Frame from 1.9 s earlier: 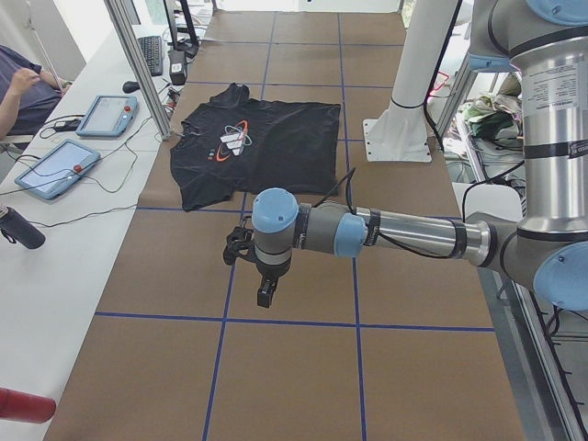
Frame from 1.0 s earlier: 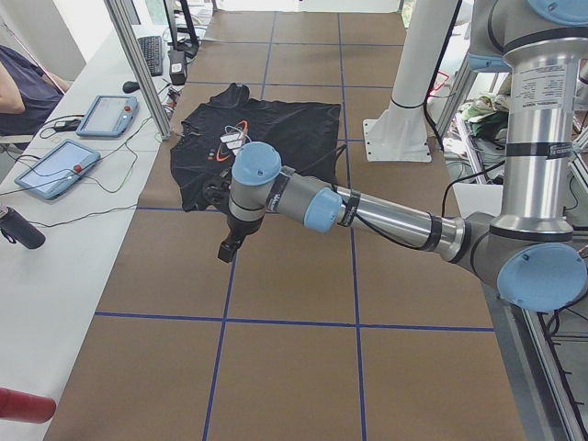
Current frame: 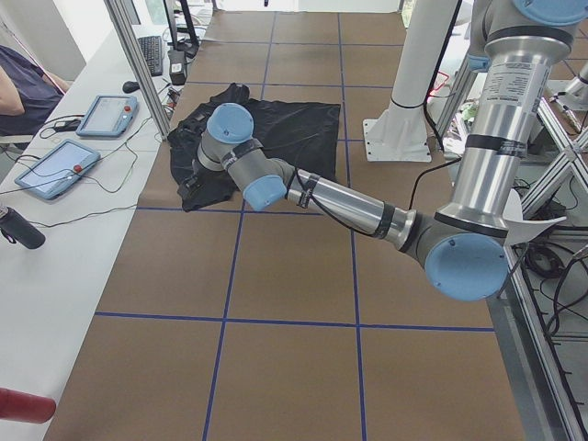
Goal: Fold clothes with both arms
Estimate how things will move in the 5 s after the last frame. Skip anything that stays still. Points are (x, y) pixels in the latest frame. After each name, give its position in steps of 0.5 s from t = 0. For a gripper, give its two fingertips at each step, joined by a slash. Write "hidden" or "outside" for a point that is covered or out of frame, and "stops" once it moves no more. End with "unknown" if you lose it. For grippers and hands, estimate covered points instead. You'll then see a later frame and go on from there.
robot's left gripper: (187, 194)/(210, 174) (176, 175)/(196, 156) (174, 179)/(190, 160) stops
robot's right gripper: (265, 5)/outside (252, 25)/(249, 17) (240, 49)/(241, 41) (229, 69)/(232, 61) (230, 82)/(232, 75) (232, 86)/(233, 81) (233, 85)/(233, 83) (229, 81)/(229, 81) (219, 79)/(219, 79) (212, 88)/(212, 88) (207, 102)/(207, 102)

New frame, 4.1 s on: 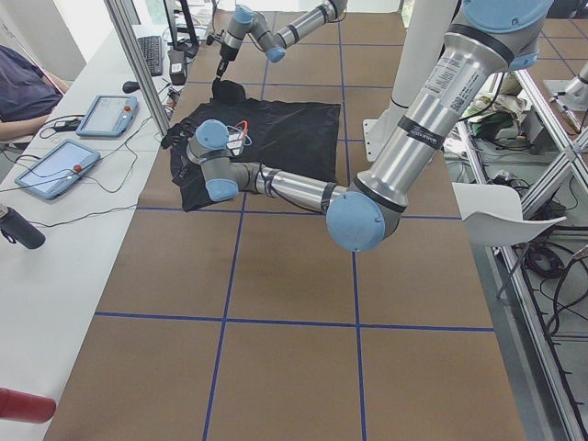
robot's left gripper: (177, 179)/(192, 160) (178, 179)/(193, 160) (178, 179)/(193, 160) (178, 179)/(193, 160) (178, 180)/(193, 161) (172, 187)/(186, 169) (170, 199)/(183, 182) (170, 209)/(182, 193) (176, 210)/(186, 197) stops
robot's right gripper: (216, 81)/(216, 81) (211, 92)/(211, 92) (207, 103)/(207, 103) (208, 109)/(210, 107) (202, 105)/(209, 97) (205, 80)/(210, 71) (233, 58)/(234, 48) (238, 56)/(239, 47) stops

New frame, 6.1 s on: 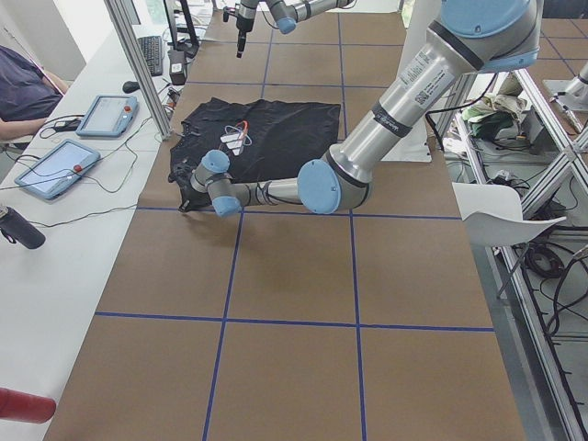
robot's left gripper: (182, 210)/(186, 204) (183, 210)/(186, 205) (185, 204)/(185, 204) (178, 185)/(179, 185) (183, 164)/(183, 163) (206, 148)/(206, 147) (207, 145)/(207, 144) (202, 141)/(205, 130) (215, 136)/(223, 118) (246, 149)/(255, 129) (284, 171)/(291, 151)
robot's right gripper: (238, 56)/(238, 47) (238, 56)/(238, 47) (238, 56)/(238, 47) (238, 56)/(238, 47) (238, 56)/(238, 46) (238, 55)/(238, 46) (238, 56)/(239, 47) (238, 55)/(238, 46) (246, 55)/(248, 47) (277, 63)/(279, 55) (310, 72)/(312, 62)

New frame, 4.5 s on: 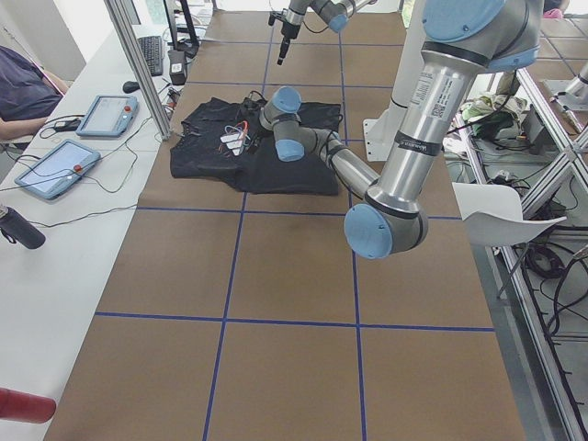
robot's left gripper: (249, 151)/(257, 131) (287, 172)/(293, 152) (309, 190)/(314, 171) (326, 192)/(330, 174) (333, 193)/(336, 179) (334, 192)/(336, 183) (335, 187)/(335, 187) (334, 186)/(335, 185) (334, 194)/(336, 184) stops
robot's right gripper: (280, 63)/(281, 56) (312, 73)/(313, 63) (321, 79)/(322, 69) stops

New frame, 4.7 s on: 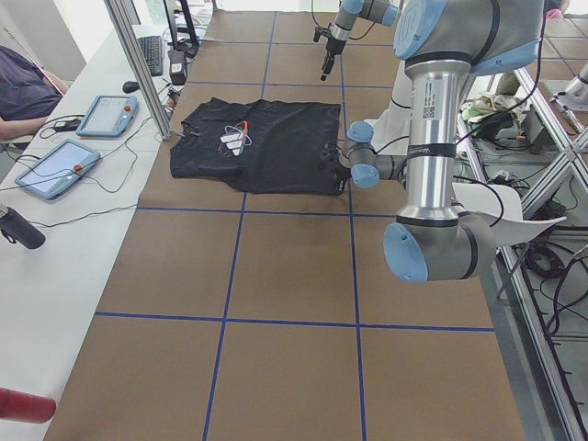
robot's right gripper: (322, 79)/(323, 69) (322, 79)/(323, 69) (323, 81)/(324, 71) (330, 95)/(331, 84) (328, 107)/(329, 98) (327, 107)/(327, 99) (328, 107)/(329, 100) (332, 106)/(332, 99) (339, 105)/(339, 98) stops

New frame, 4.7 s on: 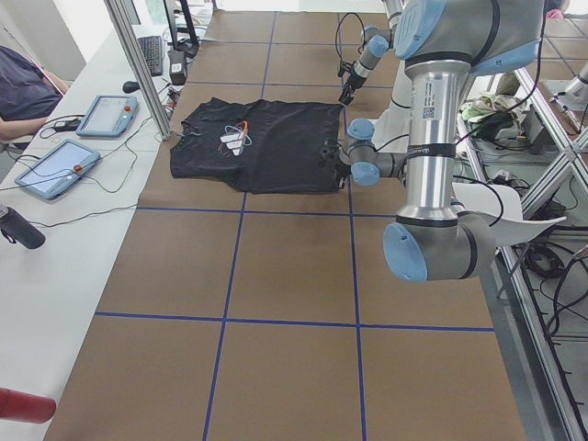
black printed T-shirt: (258, 145) (258, 145) (258, 145) (258, 145) (259, 145) (260, 143) (265, 139) (276, 138) (276, 140) (271, 141) (260, 140)
robot's left gripper: (335, 186)/(335, 186) (335, 185)/(335, 185) (335, 185)/(335, 185) (335, 185)/(335, 185) (335, 184)/(335, 184) (339, 176)/(339, 176) (346, 157)/(346, 157) (353, 146)/(353, 146) (347, 140)/(347, 140) (302, 129)/(302, 129) (256, 122)/(257, 122)
robot's right gripper: (339, 107)/(339, 100) (339, 107)/(339, 100) (338, 107)/(338, 101) (337, 108)/(337, 103) (336, 106)/(336, 105) (335, 102)/(335, 102) (339, 86)/(339, 86) (353, 75)/(353, 75) (349, 66)/(349, 66) (328, 58)/(328, 58) (303, 54)/(303, 54)

